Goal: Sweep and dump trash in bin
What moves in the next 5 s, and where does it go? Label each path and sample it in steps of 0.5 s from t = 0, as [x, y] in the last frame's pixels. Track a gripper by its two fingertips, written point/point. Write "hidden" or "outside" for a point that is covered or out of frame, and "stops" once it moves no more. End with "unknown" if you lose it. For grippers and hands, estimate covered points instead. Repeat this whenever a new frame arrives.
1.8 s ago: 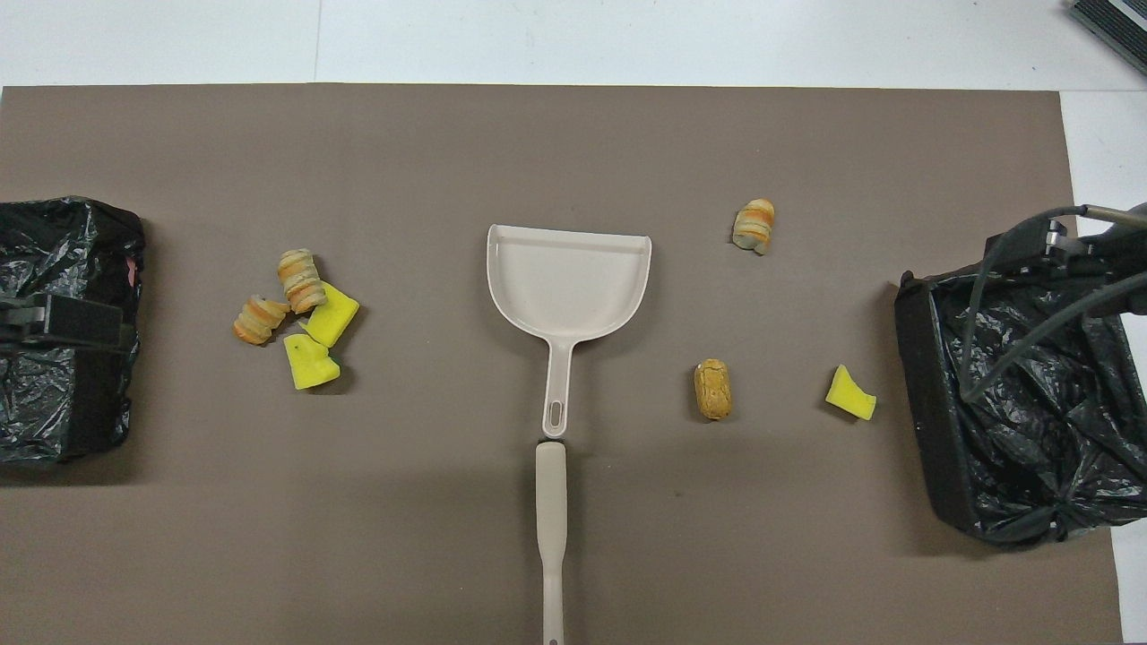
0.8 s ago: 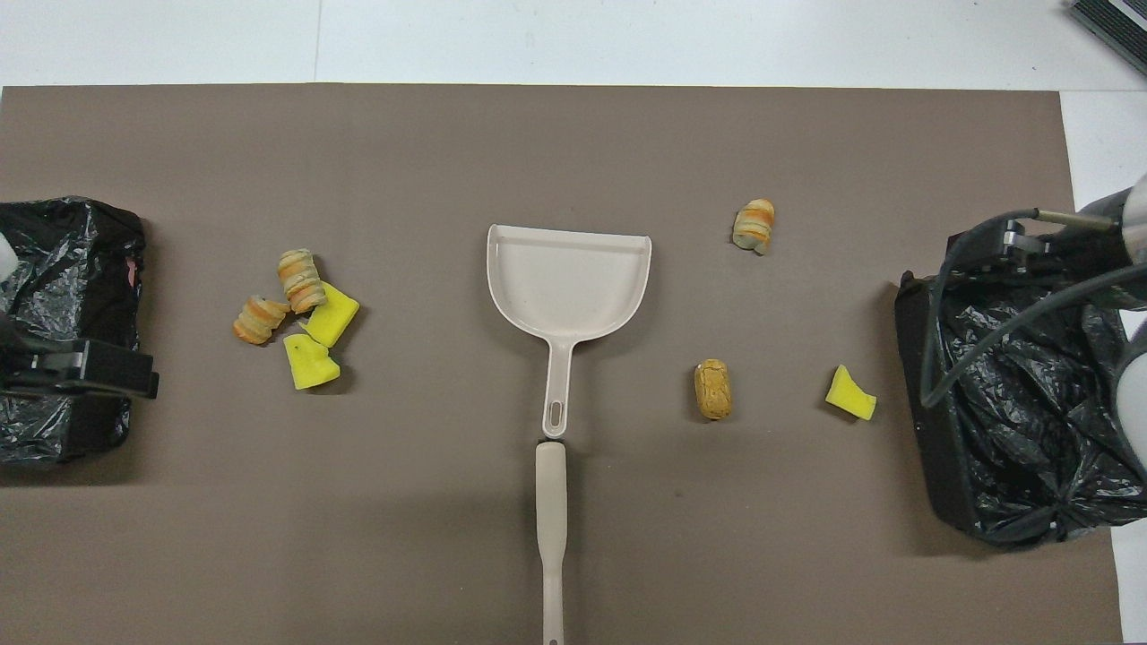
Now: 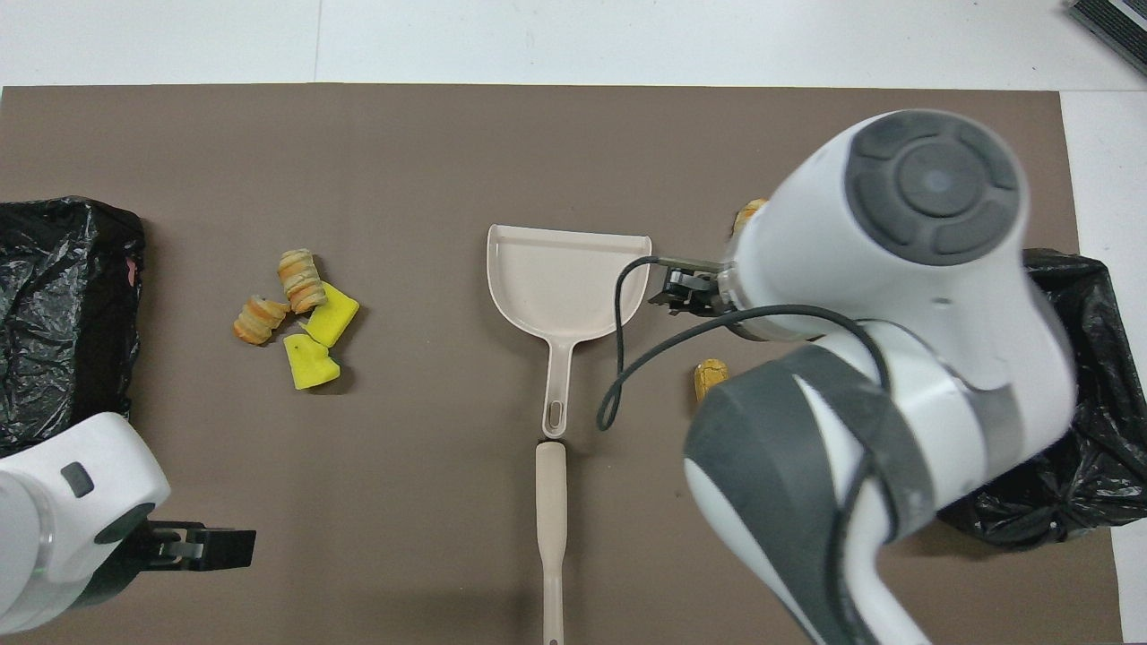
beige dustpan: [568, 312] [568, 312] [568, 312] [568, 312] [576, 307] [581, 291] [583, 275] [592, 271] [611, 296] [607, 315] [590, 328]
robot's left gripper: [240, 541]/[142, 536] [240, 558]/[142, 554] [241, 553]/[143, 550] [241, 552]/[143, 549] [241, 552]/[143, 548] [252, 544]/[156, 539] [404, 560]/[314, 546] [550, 566]/[471, 560] [583, 585]/[513, 581] [596, 620]/[525, 618] [575, 622]/[540, 621]
robot's right gripper: [765, 325]/[677, 305] [647, 332]/[569, 314] [575, 340]/[506, 328] [586, 365]/[525, 353] [571, 360]/[547, 355] [593, 334]/[570, 334] [636, 297]/[616, 309] [655, 283]/[647, 305] [668, 285]/[666, 308] [659, 296]/[660, 319] [635, 307]/[637, 330]

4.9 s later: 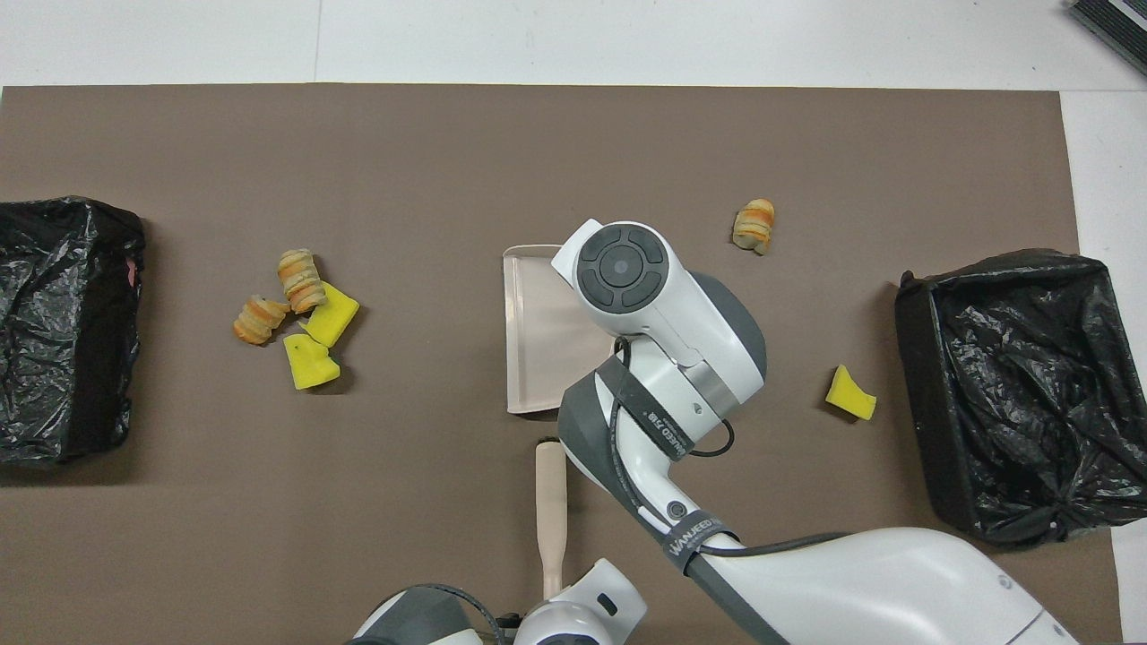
beige dustpan: [593, 326] [580, 329] [573, 326] [572, 326] [572, 326] [570, 322] [565, 317] stops
beige hand brush: [552, 546] [528, 558] [435, 553] [288, 482] [132, 364] [159, 318] [241, 346] [318, 362] [340, 353] [303, 333] [339, 343]
striped toy croissant: [301, 279] [301, 279] [301, 279] [301, 279] [301, 279] [301, 279] [307, 280] [374, 295] [406, 296] stops
striped toy croissant: [260, 319] [260, 319] [260, 319] [260, 319] [260, 319] [261, 319] [279, 323] [361, 338] [385, 342] stops
yellow sponge piece: [332, 314] [332, 314] [332, 314] [332, 314] [332, 314] [332, 313] [342, 306] [415, 299] [445, 304] stops
yellow sponge piece: [310, 362] [310, 362] [310, 362] [310, 362] [310, 362] [310, 362] [319, 356] [417, 346] [438, 353] stops
robot's left gripper: [583, 622]/[534, 621] [547, 633]/[527, 633] outside [287, 572]/[261, 573] [131, 443]/[104, 447] [157, 386]/[135, 388] [237, 410]/[216, 411] [312, 425]/[292, 425] [337, 424]/[316, 423] [303, 400]/[282, 401] [336, 405]/[316, 407]
robot's right gripper: [640, 304]/[641, 328] [630, 308]/[632, 331] [622, 304]/[623, 326] stops

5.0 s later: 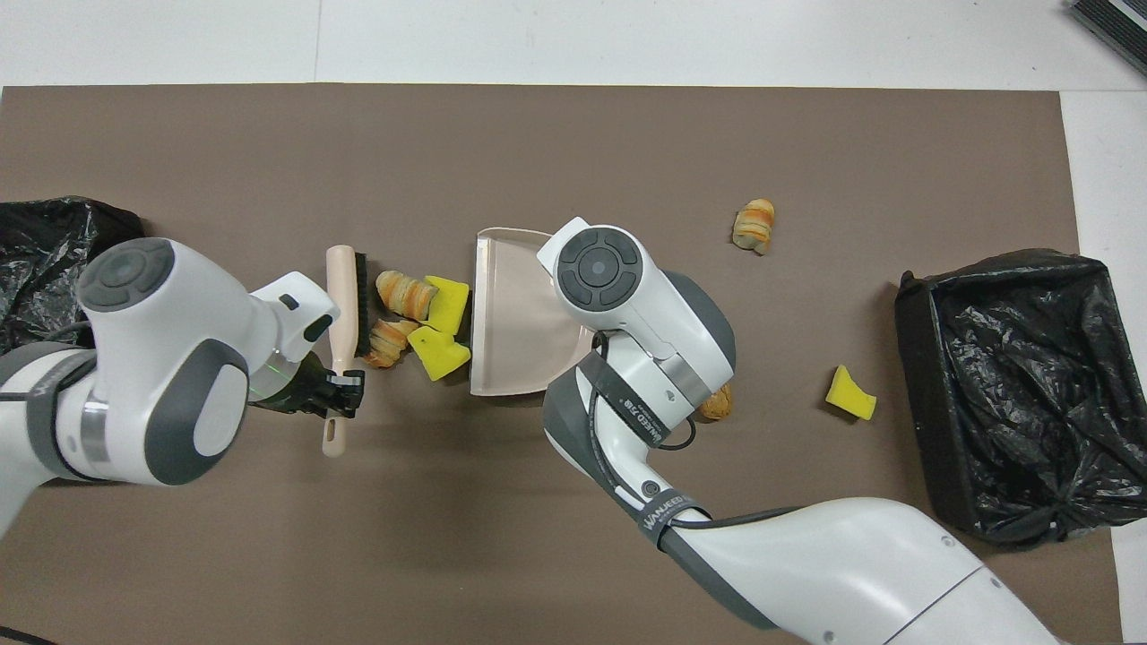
beige dustpan: [563, 314] [563, 314] [564, 334] [583, 348] [583, 345] stops
beige hand brush: [342, 344] [432, 363] [447, 357] [364, 343] [367, 369] [450, 399] [477, 403] [444, 404] [399, 407] [461, 424] [491, 420]
striped toy croissant: [407, 296] [459, 306] [478, 300] [472, 304] [471, 305] hidden hidden hidden hidden hidden hidden
striped toy croissant: [389, 342] [449, 349] [436, 358] [410, 360] [414, 359] [477, 372] [477, 392] [472, 395] [475, 391] [494, 391] hidden
yellow sponge piece: [446, 305] [464, 308] [464, 339] [457, 345] [457, 346] hidden hidden hidden [470, 339] [490, 337] hidden
yellow sponge piece: [439, 353] [464, 369] [492, 393] [515, 406] [516, 404] [520, 402] [531, 391] [536, 386] stops
robot's left gripper: [344, 407]/[325, 408] [443, 428]/[424, 431] [460, 428]/[440, 430] [374, 412]/[354, 416] [359, 431]/[341, 435] [467, 466]/[448, 468] [498, 468]/[479, 470] [428, 466]/[409, 468] [403, 472]/[384, 475] [467, 488]/[449, 490] [498, 487]/[479, 489]
robot's right gripper: [620, 300]/[619, 323] [619, 300]/[619, 323] [623, 314]/[625, 336] [638, 326]/[641, 349] [635, 323]/[638, 345] [636, 322]/[639, 344] stops

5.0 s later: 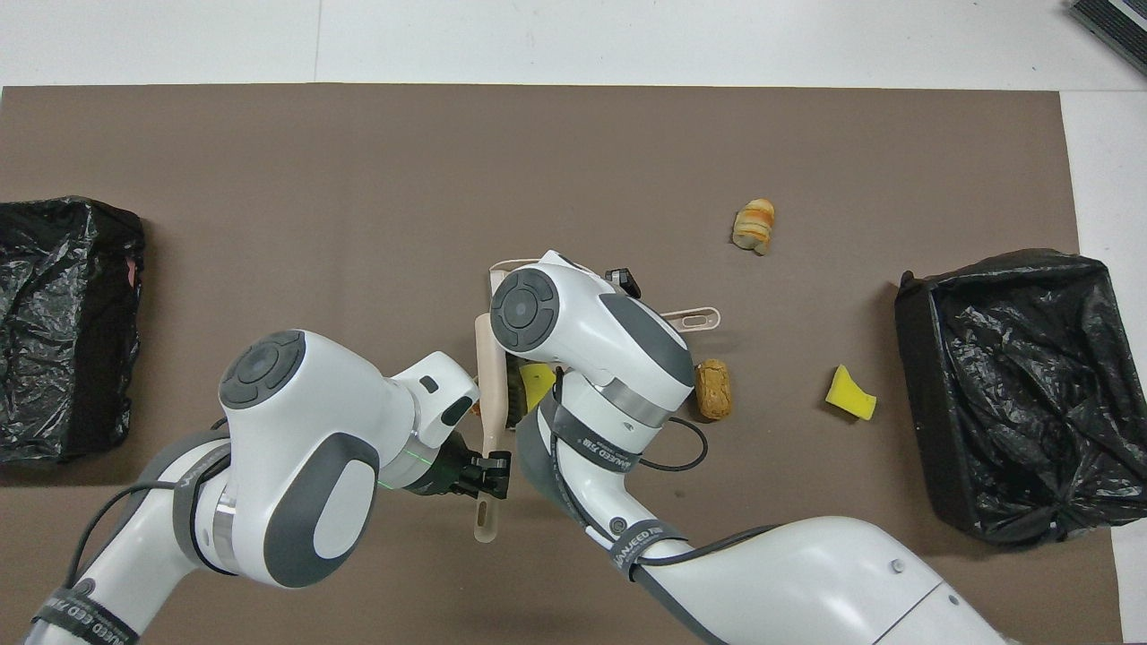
beige dustpan: [586, 339] [586, 339] [586, 339] [586, 339] [588, 340] [590, 342] [590, 342] [602, 335] [630, 317] [720, 290] [869, 287]
beige hand brush: [493, 419] [470, 398] [432, 389] [370, 394] [409, 402] [469, 423] [467, 424] [433, 417] [385, 411] [443, 446] [524, 483]
striped toy croissant: hidden hidden hidden hidden hidden hidden hidden hidden hidden [670, 241] [820, 235]
striped toy croissant: hidden [514, 398] [509, 396] [509, 396] [511, 399] [520, 401] [530, 400] [541, 392] [564, 374] [645, 354] [790, 353]
yellow sponge piece: hidden hidden [457, 326] [450, 324] hidden hidden hidden hidden [568, 321] [647, 289] [792, 282]
yellow sponge piece: [539, 383] [545, 382] [545, 382] [545, 382] [547, 383] [548, 385] hidden hidden [604, 360] [690, 342] [836, 340]
robot's left gripper: [500, 487]/[482, 488] [480, 468]/[462, 470] [433, 460]/[414, 462] [366, 467]/[346, 467] [394, 450]/[376, 448] [460, 489]/[442, 486] [471, 493]/[453, 491] [448, 486]/[429, 488] [378, 484]/[356, 486] [449, 521]/[426, 523] [557, 550]/[536, 552]
robot's right gripper: [641, 314]/[643, 337] [641, 316]/[644, 338] [641, 316]/[644, 339] [641, 316]/[644, 339] [641, 316]/[644, 339] [643, 318]/[646, 341] [642, 318]/[646, 341] [643, 318]/[647, 340] [682, 295]/[684, 319] [787, 275]/[786, 303] [945, 276]/[944, 306]

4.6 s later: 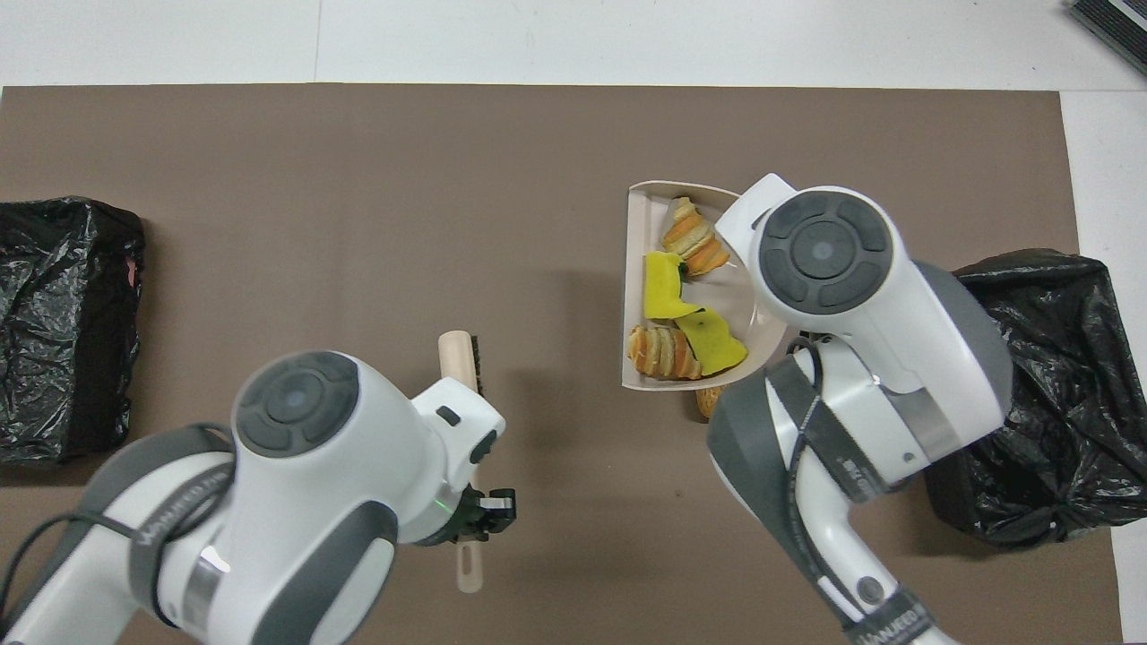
beige dustpan: [742, 287] [900, 287] [1027, 309] [1076, 348] [1085, 384] [1099, 379] [1104, 380] [1109, 378] [1119, 361] [1100, 314] [1007, 239]
beige hand brush: [466, 453] [538, 490] [539, 502] stops
striped toy croissant: [694, 237] [851, 235] [992, 257] [1051, 298] [1066, 337] [1077, 339] [1081, 336] [1031, 360] [996, 382] stops
striped toy croissant: [665, 351] [821, 353] [964, 374] [1035, 411] [1067, 446] [1087, 448] [1031, 447] [984, 447] stops
yellow sponge piece: [667, 285] [823, 281] [966, 304] [1029, 347] [1051, 390] [1075, 396] [1027, 394] [983, 395] stops
yellow sponge piece: [710, 340] [868, 340] [1010, 362] [1082, 392] [1113, 420] [1122, 421] [1050, 434] [1034, 441] [1022, 444] [1023, 441] hidden
robot's left gripper: [481, 528]/[458, 531] [559, 557]/[538, 560] [550, 570]/[530, 571] [556, 569]/[533, 570] [576, 549]/[506, 556] [517, 455]/[444, 470] [360, 414]/[281, 423] [221, 374]/[127, 383] [146, 374]/[31, 383] [149, 366]/[36, 376] [142, 365]/[30, 375]
robot's right gripper: [816, 276]/[814, 304] [982, 276]/[980, 306] outside/[1145, 322] outside outside outside outside outside outside outside [1139, 283]/[1116, 311]

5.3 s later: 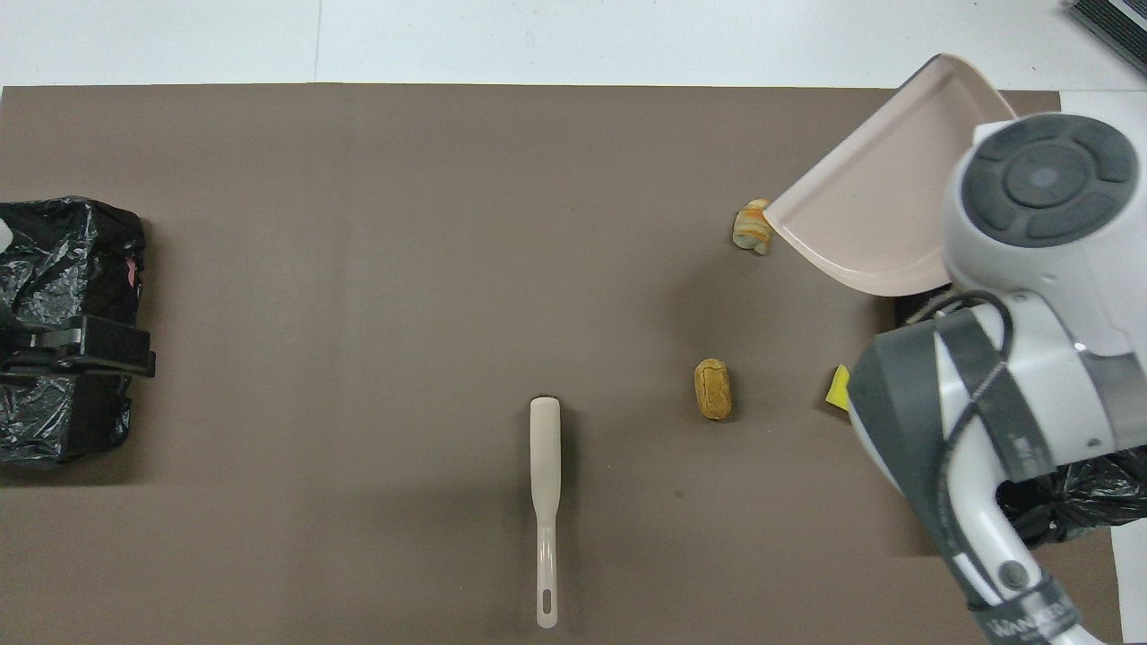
beige dustpan: [916, 195] [757, 161] [652, 192] [588, 217] [562, 234] [547, 250] stops
robot's left gripper: [143, 364]/[31, 375] [151, 344]/[41, 355] [152, 344]/[42, 355] [152, 344]/[43, 355] [153, 344]/[43, 355] [153, 345]/[44, 356] [154, 345]/[44, 356] [159, 346]/[50, 356] [162, 343]/[52, 352] [175, 326]/[67, 334] [175, 324]/[67, 332]
robot's right gripper: [1013, 271]/[984, 293] [798, 246]/[769, 254] [656, 273]/[630, 272] [584, 291]/[560, 288] [551, 306]/[529, 305] [553, 305]/[520, 302] [565, 286]/[508, 280] [598, 329]/[519, 318] [576, 496]/[500, 488] [587, 579]/[518, 572] [582, 570]/[526, 563]

